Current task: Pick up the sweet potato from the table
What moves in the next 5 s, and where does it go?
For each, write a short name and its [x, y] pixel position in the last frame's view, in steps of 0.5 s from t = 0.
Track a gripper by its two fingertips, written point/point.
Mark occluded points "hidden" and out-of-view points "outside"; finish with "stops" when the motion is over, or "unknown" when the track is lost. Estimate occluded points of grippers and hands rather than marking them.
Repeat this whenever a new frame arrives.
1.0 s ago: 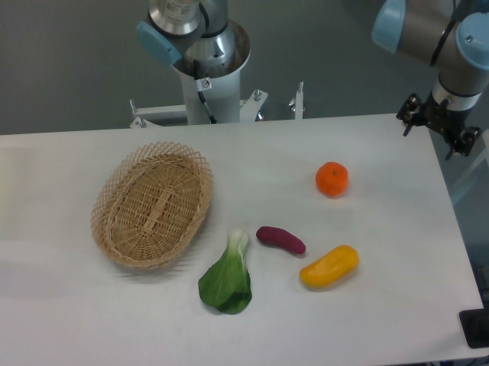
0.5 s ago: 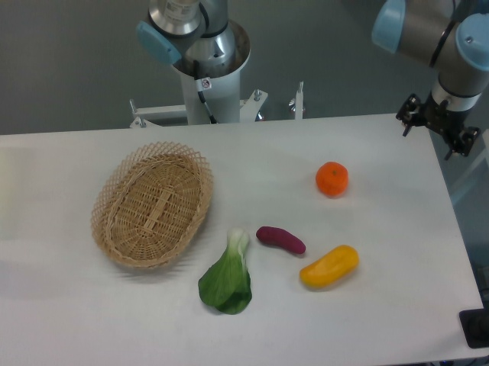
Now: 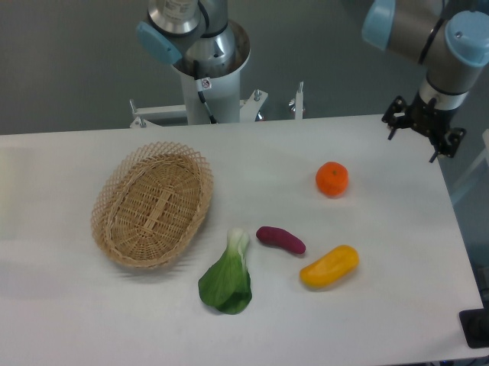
purple sweet potato: [280, 239] [280, 239] [280, 239] [280, 239] [280, 239] [280, 239] [282, 238] [286, 235] [290, 233] [313, 226] [346, 216]
gripper: [432, 159]/[394, 138] [400, 163]/[362, 145] [350, 196]/[316, 171] [316, 217]/[292, 185] [296, 235]/[277, 202] [283, 250]/[267, 216] [276, 253]/[262, 222] [274, 249]/[265, 228] [274, 246]/[268, 233] [285, 231]/[276, 218] [325, 222]/[313, 212]

